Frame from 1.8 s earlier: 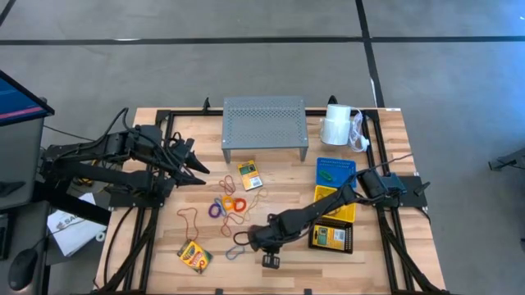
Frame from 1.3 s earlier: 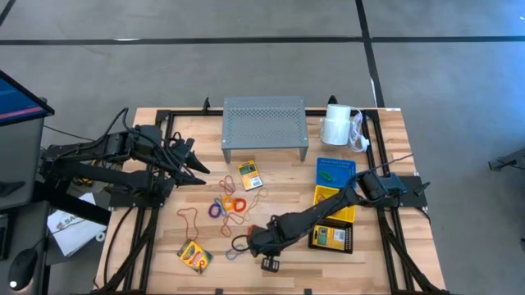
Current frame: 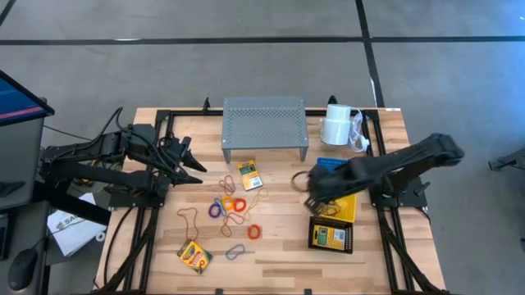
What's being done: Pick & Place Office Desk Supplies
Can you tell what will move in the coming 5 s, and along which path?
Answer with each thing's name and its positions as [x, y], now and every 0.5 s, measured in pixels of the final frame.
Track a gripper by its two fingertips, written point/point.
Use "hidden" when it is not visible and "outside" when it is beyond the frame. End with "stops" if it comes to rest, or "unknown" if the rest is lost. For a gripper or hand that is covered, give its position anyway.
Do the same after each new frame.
robot's left gripper: [207, 172]/[203, 182] [209, 185]/[208, 191] [190, 198]/[194, 203] [186, 199]/[190, 204] [182, 207]/[187, 213] [178, 211]/[183, 217] [181, 221]/[188, 227] [177, 233]/[185, 238] [174, 244]/[180, 249] stops
robot's right gripper: [317, 194]/[317, 194] [334, 171]/[334, 171] [336, 166]/[336, 166] [340, 172]/[340, 172] [339, 176]/[340, 175] [333, 177]/[341, 172] [321, 160]/[326, 155] [329, 152]/[332, 146] [340, 147]/[343, 142] stops

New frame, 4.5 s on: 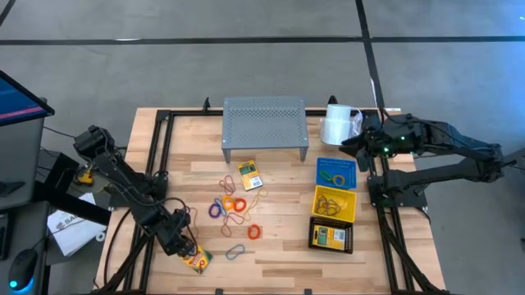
yellow crayon box: [194, 256] [194, 256] [194, 255] [193, 254] [195, 251] [206, 247] [211, 246] [217, 242] [226, 233] [235, 223] [237, 218]
robot's left gripper: [175, 243]/[182, 248] [177, 242]/[183, 247] [177, 242]/[182, 247] [180, 242]/[180, 242] [186, 237]/[186, 237] [193, 237]/[193, 237] [202, 240]/[202, 240] [207, 243]/[207, 243] [219, 239]/[219, 239] [227, 221]/[227, 221] [227, 215]/[227, 215]
robot's right gripper: [338, 149]/[341, 144] [338, 149]/[341, 145] [338, 150]/[340, 146] [336, 149]/[339, 144] [336, 149]/[339, 144] [333, 150]/[335, 146] [299, 184]/[298, 178] [280, 209]/[276, 202] [274, 211]/[270, 204] [270, 208]/[263, 200] [259, 201]/[254, 192]

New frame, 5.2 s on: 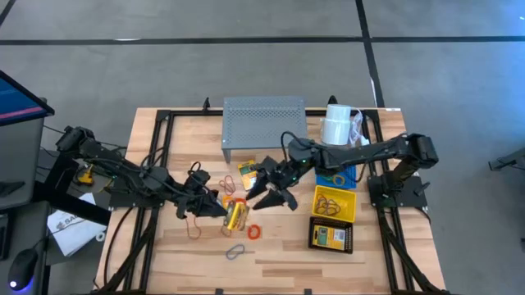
yellow crayon box: [236, 216] [233, 220] [232, 222] [231, 222] [232, 217] [237, 214] [244, 207] [251, 196] [303, 196] [335, 215] [336, 227]
robot's left gripper: [227, 216]/[227, 216] [224, 219]/[224, 219] [223, 220]/[223, 220] [223, 220]/[223, 220] [225, 213]/[225, 213] [227, 206]/[227, 206] [227, 205]/[227, 205] [216, 204]/[212, 204] [209, 198]/[205, 201] [212, 202]/[208, 205] [214, 199]/[211, 203]
robot's right gripper: [252, 206]/[246, 198] [244, 215]/[237, 206] [243, 216]/[236, 207] [242, 216]/[235, 207] [241, 217]/[234, 207] [240, 215]/[235, 209] [238, 214]/[237, 213] [243, 199]/[242, 198] [306, 181]/[306, 180] [340, 219]/[341, 217] [335, 233]/[335, 232]

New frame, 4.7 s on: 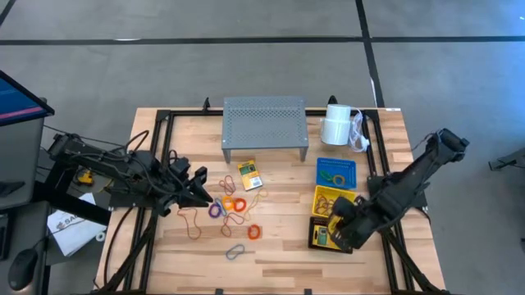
yellow crayon box: [338, 225] [335, 228] [332, 231] [330, 234] stops
robot's left gripper: [212, 202]/[209, 206] [216, 195]/[213, 199] [217, 194]/[214, 198] [217, 195]/[214, 198] [217, 195]/[214, 198] [220, 190]/[218, 193] [247, 181]/[248, 182] [246, 171]/[248, 171] [237, 167]/[240, 166] [239, 171]/[242, 171] [244, 168]/[247, 168]
robot's right gripper: [337, 227]/[338, 225] [332, 235]/[333, 233] [329, 237]/[329, 236] [329, 239]/[329, 237] [324, 239]/[326, 230] [319, 235]/[321, 227] [302, 215]/[304, 210] [305, 210]/[307, 204] [307, 213]/[309, 207] stops

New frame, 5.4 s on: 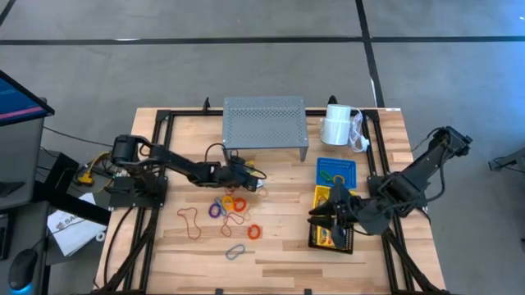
yellow crayon box with white barcode: [250, 175] [250, 189] [251, 192] [251, 193] [251, 193] [252, 193] [251, 193] [251, 194] [249, 188] [246, 182] [243, 198]
robot's left gripper: [251, 178]/[254, 179] [252, 192]/[255, 194] [250, 181]/[253, 183] [241, 176]/[245, 180] [238, 178]/[243, 183] [240, 180]/[245, 184] [241, 181]/[244, 184] [243, 184]/[243, 185] [245, 179]/[245, 179] [234, 178]/[234, 178] [230, 188]/[230, 188]
robot's right gripper: [309, 220]/[310, 214] [309, 221]/[310, 214] [309, 220]/[310, 214] [309, 225]/[310, 218] [309, 225]/[309, 218] [308, 226]/[309, 219] [308, 226]/[309, 219] [308, 226]/[309, 219] [305, 219]/[305, 213] [288, 196]/[290, 188] [267, 183]/[268, 176]

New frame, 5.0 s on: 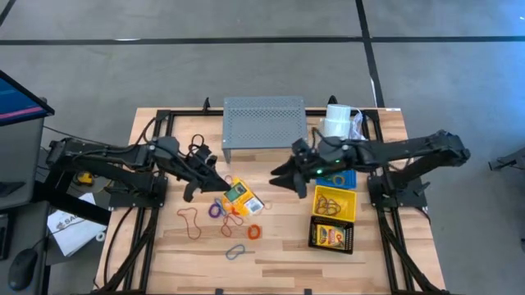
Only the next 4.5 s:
yellow crayon box with white barcode: [243, 198] [243, 198] [244, 195] [247, 193] [248, 192] [275, 184] [324, 207] [335, 226] [331, 234] [329, 235]
robot's left gripper: [231, 188]/[231, 188] [230, 189]/[230, 189] [232, 185]/[232, 185] [235, 184]/[235, 184] [235, 181]/[234, 182] [223, 168]/[219, 173] [212, 167]/[208, 171] [216, 169]/[213, 173] stops
robot's right gripper: [269, 182]/[270, 175] [252, 195]/[252, 189] [246, 198]/[246, 193] [246, 194]/[246, 193] [246, 193]/[246, 192] [273, 187]/[273, 186] [331, 216]/[332, 215] [340, 228]/[340, 227] [331, 237]/[331, 236] [330, 240]/[330, 239]

